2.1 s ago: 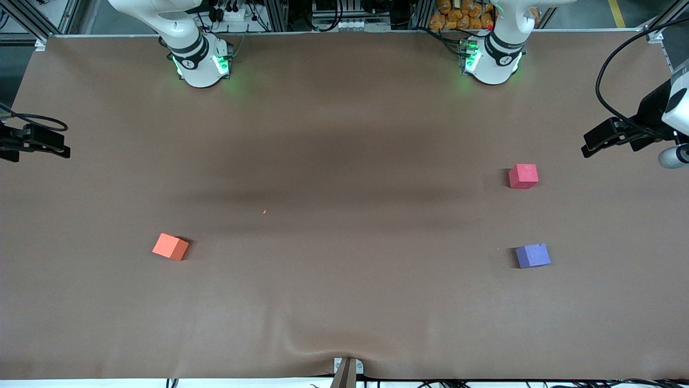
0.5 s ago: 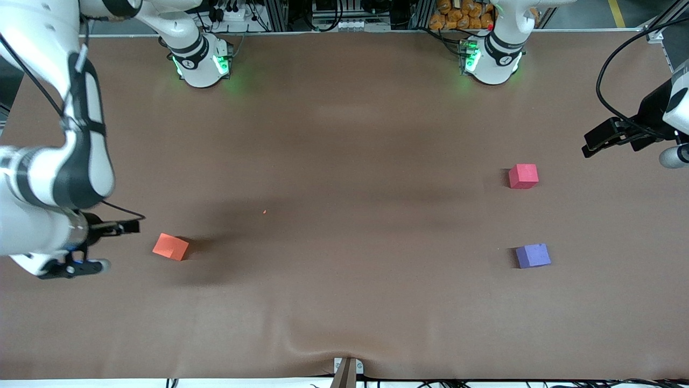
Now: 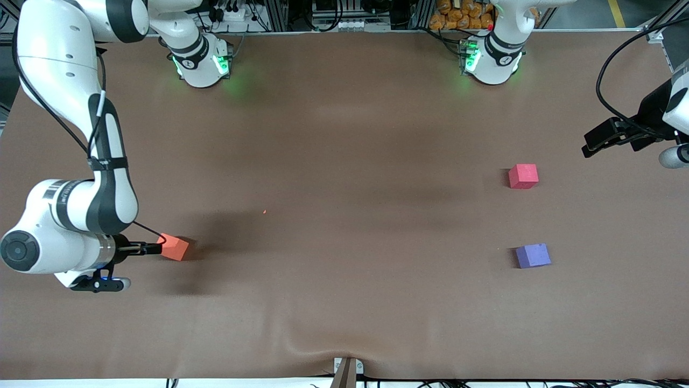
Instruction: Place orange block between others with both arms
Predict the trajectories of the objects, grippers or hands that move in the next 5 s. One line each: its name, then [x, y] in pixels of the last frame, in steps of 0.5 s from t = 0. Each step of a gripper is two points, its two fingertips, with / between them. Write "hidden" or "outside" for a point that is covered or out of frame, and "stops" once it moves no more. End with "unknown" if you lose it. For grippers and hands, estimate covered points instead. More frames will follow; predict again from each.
orange block: [171, 247] [171, 247] [172, 247] [175, 247] [201, 245] [248, 241] [297, 224] [316, 215] [327, 209] [334, 205] [334, 205]
robot's left gripper: [586, 154]/[631, 147] [586, 154]/[631, 147] [588, 154]/[633, 147] [588, 154]/[633, 147] [588, 154]/[633, 147] [589, 154]/[633, 147] [584, 154]/[629, 147] [572, 167]/[613, 161] [489, 216]/[523, 206] [428, 254]/[454, 236] [379, 256]/[404, 240]
robot's right gripper: [128, 248]/[159, 248] [140, 251]/[169, 257] [149, 246]/[176, 255] [159, 243]/[179, 250] [187, 246]/[203, 249] [239, 243]/[255, 243] [290, 227]/[306, 223] [320, 206]/[337, 202] [323, 206]/[344, 202] [316, 213]/[343, 209] [300, 218]/[329, 215]

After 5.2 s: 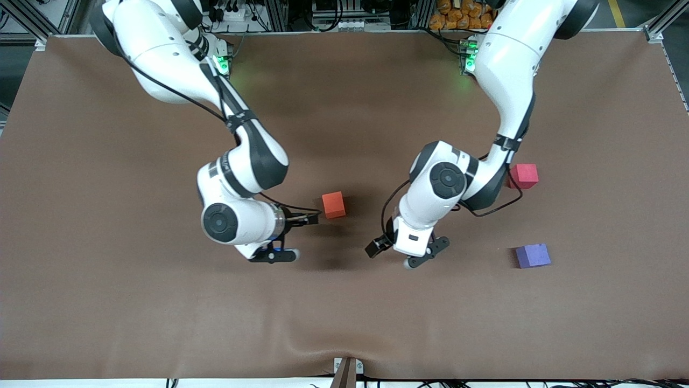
orange block: [334, 205] [334, 205] [334, 205] [334, 205] hidden [498, 230] [512, 222] [528, 213] stops
robot's left gripper: [370, 255]/[395, 240] [332, 228]/[358, 218] [320, 212]/[347, 204] [325, 208]/[345, 202] [372, 218]/[388, 209] [478, 239]/[494, 231] [505, 226]/[521, 221] [518, 212]/[535, 210] [517, 212]/[534, 210] [512, 215]/[533, 213] [528, 223]/[562, 221]
robot's right gripper: [283, 220]/[312, 218] [247, 218]/[279, 216] [186, 214]/[223, 216] [115, 190]/[156, 194] [41, 159]/[90, 159] [63, 165]/[105, 164] [50, 164]/[92, 162] [50, 157]/[92, 154] stops

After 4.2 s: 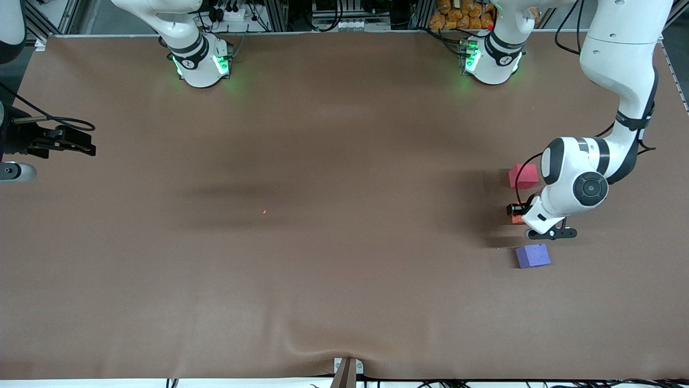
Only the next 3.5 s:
robot's left gripper: [514, 213]/[531, 212] [513, 221]/[543, 220] [553, 208]/[592, 206] [558, 154]/[604, 154] [564, 103]/[615, 105] [568, 107]/[617, 111] [565, 112]/[614, 118] [564, 115]/[612, 120]

